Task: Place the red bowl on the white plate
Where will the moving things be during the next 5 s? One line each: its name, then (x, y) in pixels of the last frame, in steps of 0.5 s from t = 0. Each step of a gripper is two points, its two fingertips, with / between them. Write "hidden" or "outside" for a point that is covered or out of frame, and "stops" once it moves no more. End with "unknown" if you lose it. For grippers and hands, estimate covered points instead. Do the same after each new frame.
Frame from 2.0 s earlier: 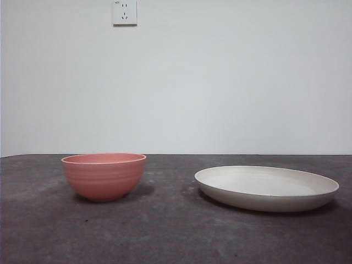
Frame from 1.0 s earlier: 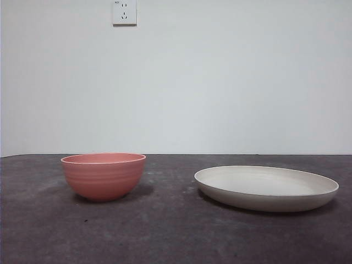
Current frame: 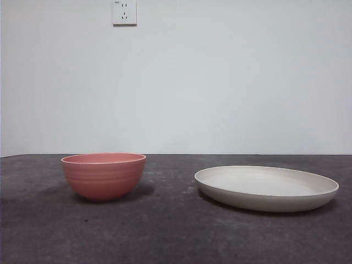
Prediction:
red bowl: (103, 176) (103, 176) (103, 176) (103, 176) (103, 176) (103, 176) (103, 176) (103, 176) (135, 140) (199, 120) (241, 150)
left gripper: outside outside outside outside (22, 84)/(69, 55) (42, 134)/(89, 125) (54, 162)/(87, 159) (61, 169)/(80, 167) (98, 129)/(106, 129) (161, 115)/(168, 114) (203, 145)/(209, 144)

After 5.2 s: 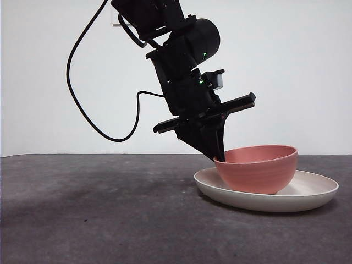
left gripper: (218, 164)/(223, 163) (208, 158)/(234, 152) (198, 103)/(226, 91) (150, 26)/(172, 10) (108, 27)/(128, 2) (88, 38)/(109, 4) stops
right gripper: outside outside outside outside outside outside outside (327, 122)/(351, 137) (316, 159)/(347, 173) (316, 178)/(336, 188) (321, 185)/(328, 188)

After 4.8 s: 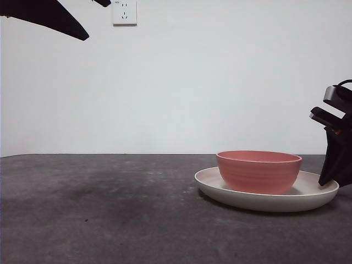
red bowl: (259, 172) (259, 166) (250, 145) (215, 110) (185, 104) (162, 149) (163, 170) stops
white plate: (266, 188) (265, 183) (255, 162) (217, 126) (185, 122) (163, 166) (163, 186) stops
right gripper: (321, 184)/(327, 188) (318, 177)/(325, 181) (308, 156)/(314, 159) (270, 124)/(275, 127) (238, 120)/(243, 123) (218, 158)/(223, 161) (217, 177)/(223, 180) (210, 171)/(230, 184) (229, 114)/(254, 128) (251, 48)/(276, 68) (274, 45)/(299, 72)

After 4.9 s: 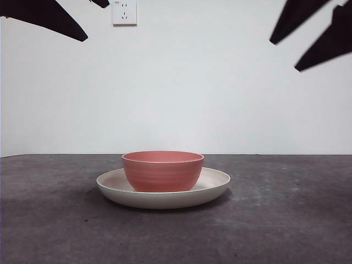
left gripper: (85, 40)/(107, 6) (87, 38)/(106, 9) (93, 28)/(99, 20) (93, 26)/(98, 21) (93, 26)/(98, 21) outside outside outside outside outside outside
right gripper: (272, 42)/(297, 69) (283, 54)/(303, 78) (290, 63)/(296, 70) stops

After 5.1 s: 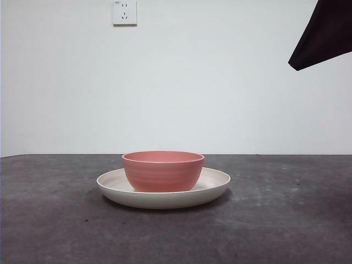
right gripper: (290, 64)/(295, 69) (286, 39)/(290, 45) (343, 16)/(347, 21) outside outside outside outside outside outside outside outside

